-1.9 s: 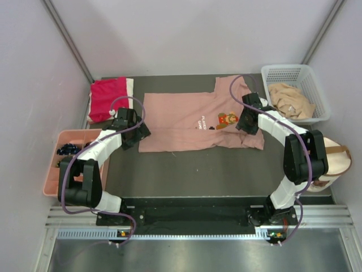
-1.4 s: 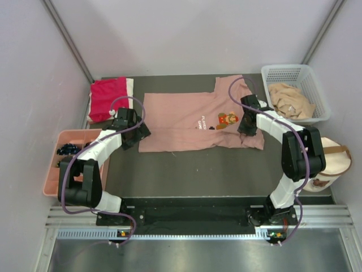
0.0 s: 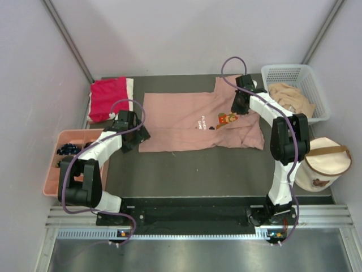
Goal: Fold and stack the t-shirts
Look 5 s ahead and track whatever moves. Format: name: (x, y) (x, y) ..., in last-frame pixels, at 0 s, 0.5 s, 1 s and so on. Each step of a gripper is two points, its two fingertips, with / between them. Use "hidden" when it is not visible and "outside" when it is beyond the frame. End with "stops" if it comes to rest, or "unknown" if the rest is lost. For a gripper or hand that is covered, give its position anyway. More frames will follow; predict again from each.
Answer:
robot's left gripper: (132, 148)/(147, 138) (132, 149)/(148, 139) (132, 149)/(148, 139) (132, 150)/(148, 140) (132, 151)/(148, 141) (132, 151)/(148, 142) (132, 151)/(148, 142) (132, 151)/(148, 142) (132, 151)/(147, 142) (131, 158)/(146, 148) (134, 152)/(148, 144)
robot's right gripper: (233, 113)/(236, 113) (234, 119)/(245, 122) (235, 122)/(245, 125) (235, 118)/(244, 120) (239, 121)/(240, 122) (240, 120)/(240, 120) (235, 112)/(236, 112) (229, 112)/(229, 112) (226, 109)/(239, 112) (241, 123)/(256, 126) (250, 130)/(265, 134)

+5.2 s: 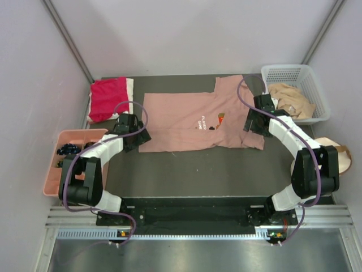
pink printed t-shirt: (203, 118) (203, 118) (203, 118) (201, 118) (200, 118) (198, 119) (198, 119) (198, 119) (198, 119) (196, 121) (196, 122)
robot's left gripper: (135, 147)/(149, 139) (135, 150)/(148, 143) (137, 150)/(147, 145) (142, 148)/(142, 148) (135, 145)/(135, 145) (131, 146)/(131, 146) (131, 146)/(131, 146) (131, 146)/(131, 146) (131, 146)/(131, 146) (127, 149)/(127, 149) (127, 150)/(127, 150)
robot's right gripper: (249, 130)/(264, 135) (249, 132)/(264, 136) (250, 133)/(264, 137) (251, 134)/(266, 138) (253, 140)/(268, 144) (250, 142)/(263, 146) (249, 146)/(257, 148) (250, 148)/(253, 149) (251, 149)/(251, 149) (261, 147)/(261, 147) (265, 149)/(265, 149)

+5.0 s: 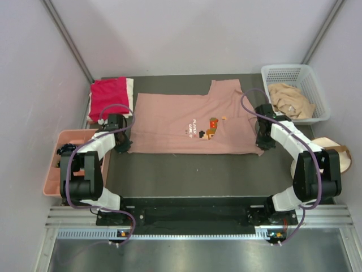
pink printed t-shirt: (196, 122) (196, 124) (197, 126) (198, 129) (199, 132) (200, 135) (200, 137) stops
robot's left gripper: (127, 150)/(127, 150) (129, 154)/(129, 154) (130, 160)/(130, 160) (131, 163)/(131, 163) (131, 166)/(131, 166) (130, 169)/(130, 169) (131, 170)/(131, 170) (121, 168)/(131, 157) (117, 157)/(132, 144) (116, 153)/(132, 142) (116, 153)/(132, 142)
robot's right gripper: (265, 149)/(265, 149) (266, 151)/(266, 151) (271, 151)/(271, 151) (272, 154)/(272, 154) (271, 160)/(271, 160) (271, 163)/(271, 163) (271, 166)/(273, 168) (270, 161)/(279, 167) (248, 128)/(266, 133) (230, 97)/(245, 100) (226, 92)/(240, 94)

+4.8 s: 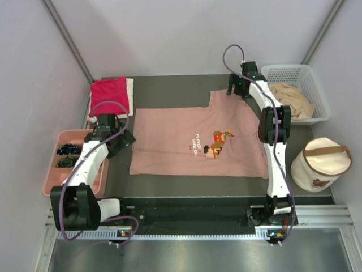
robot's left gripper: (117, 153)/(133, 142) (115, 153)/(131, 142) (115, 154)/(131, 143) (115, 155)/(131, 143) (118, 142)/(133, 132) (124, 125)/(138, 116) (140, 110)/(154, 103) (139, 110)/(154, 104) (131, 110)/(145, 104) (127, 112)/(140, 105) (131, 111)/(140, 107)
robot's right gripper: (227, 94)/(241, 97) (226, 89)/(239, 92) (234, 90)/(237, 91) (235, 91)/(235, 91) (235, 93)/(235, 93) stops

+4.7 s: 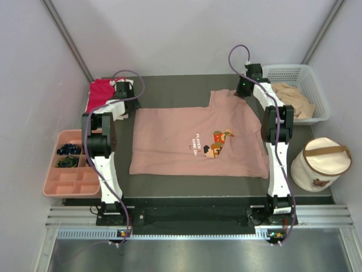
pink printed t-shirt: (200, 139) (200, 139) (200, 139) (201, 139) (201, 141) (200, 143) (200, 148) (200, 152) stops
robot's left gripper: (129, 111)/(137, 107) (134, 111)/(143, 107) (138, 110)/(138, 110) (137, 113)/(137, 113) (135, 115)/(135, 115) (132, 116)/(132, 116) (132, 126)/(132, 126) (131, 133)/(131, 133) (132, 138)/(132, 138) (129, 147)/(131, 145) (125, 141)/(130, 137)
robot's right gripper: (235, 95)/(235, 95) (235, 95)/(235, 95) (235, 95)/(235, 95) (237, 95)/(237, 95) (243, 93)/(243, 93) (252, 104)/(252, 104) (261, 123)/(261, 123) (267, 136)/(267, 136) (266, 148)/(266, 148) (263, 148)/(273, 153) (260, 146)/(270, 151)

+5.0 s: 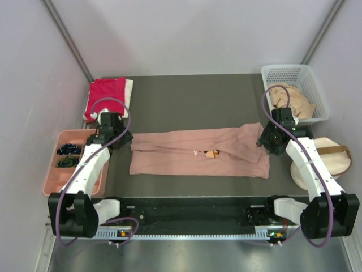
robot's left gripper: (125, 141)/(131, 137) (125, 140)/(132, 136) (125, 145)/(131, 141) (125, 145)/(131, 141) (124, 145)/(130, 141) (123, 146)/(129, 142) stops
robot's right gripper: (260, 146)/(270, 151) (253, 142)/(263, 147) (245, 139)/(254, 142) (236, 138)/(244, 141) (231, 135)/(238, 138) (231, 137)/(236, 139) (233, 139)/(234, 139) (233, 141)/(233, 141) (232, 143)/(232, 143) (230, 156)/(230, 156) (234, 165)/(234, 165)

